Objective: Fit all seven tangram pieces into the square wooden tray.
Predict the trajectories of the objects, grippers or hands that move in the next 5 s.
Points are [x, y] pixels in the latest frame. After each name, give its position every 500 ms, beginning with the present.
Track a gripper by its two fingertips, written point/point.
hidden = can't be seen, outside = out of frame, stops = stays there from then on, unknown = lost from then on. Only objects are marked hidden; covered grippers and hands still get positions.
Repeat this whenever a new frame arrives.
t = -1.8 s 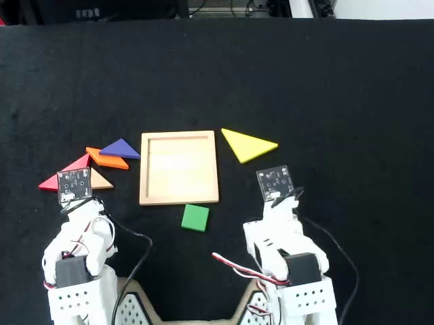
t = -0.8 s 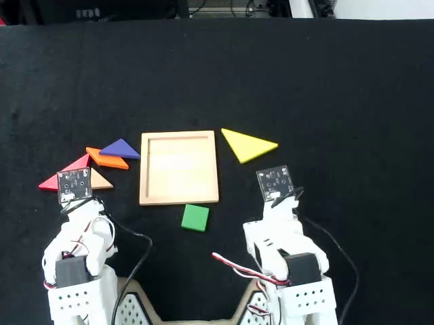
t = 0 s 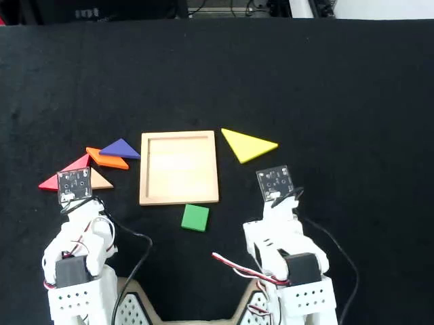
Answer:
left gripper: [94, 210]/[99, 210] [94, 210]/[99, 210] [94, 210]/[99, 210] [94, 205]/[100, 205] [94, 200]/[101, 200] [97, 185]/[104, 186] [104, 164]/[109, 164] [106, 145]/[111, 146] [96, 118]/[101, 119] [104, 101]/[112, 100] [100, 116]/[110, 117]
right gripper: [258, 218]/[275, 214] [258, 218]/[275, 214] [258, 218]/[275, 214] [258, 218]/[275, 214] [258, 218]/[275, 214] [262, 199]/[281, 195] [270, 167]/[293, 163] [279, 140]/[303, 137] [288, 131]/[309, 128] [270, 119]/[291, 116] [253, 127]/[272, 124]

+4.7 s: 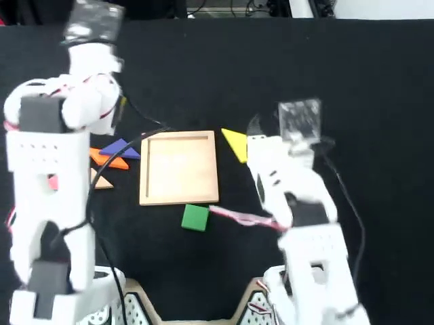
red triangle: [69, 177] [69, 177] [69, 177] [70, 178] [73, 181] [76, 183] stops
left gripper: [113, 100]/[121, 99] [92, 126]/[102, 129] [51, 151]/[60, 159] [44, 164]/[56, 173] [39, 172]/[52, 182] [35, 180]/[48, 190] [37, 185]/[54, 198] [50, 186]/[73, 207] [62, 180]/[92, 186] [67, 177]/[101, 178] [68, 177]/[103, 178]
right gripper: [257, 114]/[277, 112] [250, 135]/[269, 133] [249, 134]/[268, 131] [247, 132]/[266, 130] [245, 134]/[264, 131] [243, 135]/[262, 132] stops

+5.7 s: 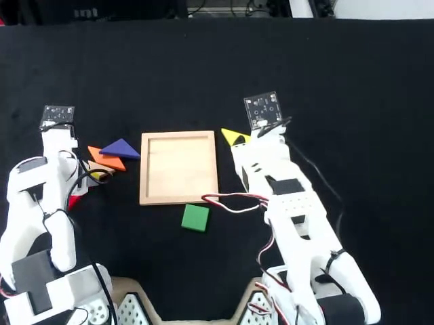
red triangle: [75, 183] [75, 183] [70, 181] [62, 179] [61, 181] stops
left gripper: [68, 177]/[105, 179] [68, 177]/[104, 178] [62, 175]/[96, 175] [54, 173]/[87, 174] [53, 174]/[90, 177] [49, 176]/[90, 183] [47, 176]/[90, 183] [45, 175]/[89, 181] [45, 175]/[89, 181] [46, 175]/[87, 179] [46, 174]/[85, 177]

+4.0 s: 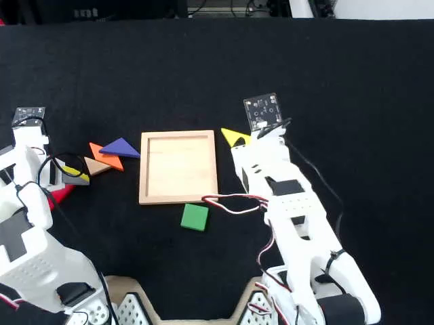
red triangle: [59, 183] [59, 182] [59, 181] [59, 181] [64, 183] [91, 175] [138, 167] [150, 160] [158, 156] [158, 158] [159, 160]
left gripper: [45, 175]/[89, 181] [46, 175]/[87, 179] [46, 174]/[85, 177] [46, 173]/[83, 175] [52, 175]/[87, 175] [80, 165]/[117, 165] [130, 156]/[166, 154] [141, 150]/[175, 149] [148, 147]/[185, 145] [149, 146]/[194, 143] [150, 146]/[203, 140]
right gripper: [241, 137]/[260, 133] [241, 137]/[260, 133] [241, 137]/[260, 133] [241, 137]/[260, 133] [241, 137]/[260, 133] [241, 137]/[260, 133] [241, 137]/[260, 133] [248, 136]/[267, 133] [254, 134]/[273, 131] [260, 132]/[279, 129] [266, 129]/[285, 127]

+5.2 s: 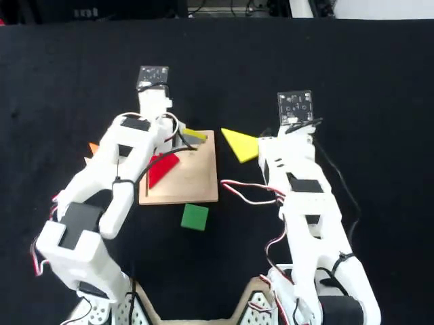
red triangle: [159, 160] [157, 168] [156, 169] [156, 169] [156, 169] [156, 169] hidden hidden hidden hidden [140, 159]
square wooden tray: [178, 167] [177, 168] [176, 169] [176, 169] [176, 169] [176, 169] [176, 169] [168, 165] [162, 162] stops
left gripper: [150, 146]/[206, 139] [153, 147]/[201, 145] [154, 154]/[204, 159] [157, 158]/[203, 168] [149, 160]/[190, 172] [146, 167]/[181, 181] [165, 180]/[172, 181] [153, 178]/[159, 180] [138, 175]/[143, 177] [112, 165]/[118, 165] [88, 163]/[95, 162]
right gripper: [269, 128]/[287, 127] [270, 126]/[288, 125] [268, 126]/[287, 125] [267, 126]/[286, 125] [267, 126]/[286, 125] [267, 126]/[286, 125] [267, 126]/[286, 125] [268, 126]/[287, 125] [267, 127]/[286, 126] [260, 130]/[279, 128] [249, 132]/[268, 129]

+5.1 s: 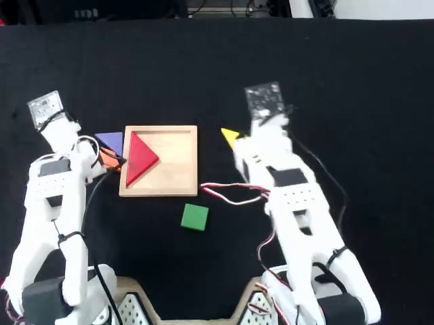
red triangle: [140, 159] [140, 159] [140, 159] [150, 159] [164, 160] [169, 160] [171, 160] stops
square wooden tray: [159, 161] [159, 161] [159, 161] [170, 160] [184, 160] [190, 160] [192, 161] stops
yellow triangle: [247, 145] hidden [247, 145] [247, 145] hidden hidden hidden [259, 143] stops
right gripper: [242, 132]/[261, 128] [205, 140]/[222, 134] [191, 147]/[207, 141] [199, 148]/[214, 143] [214, 146]/[229, 141] [231, 147]/[245, 140] [252, 150]/[264, 139] [269, 152]/[279, 139] [266, 153]/[274, 138] [263, 155]/[270, 137] [260, 156]/[267, 137]

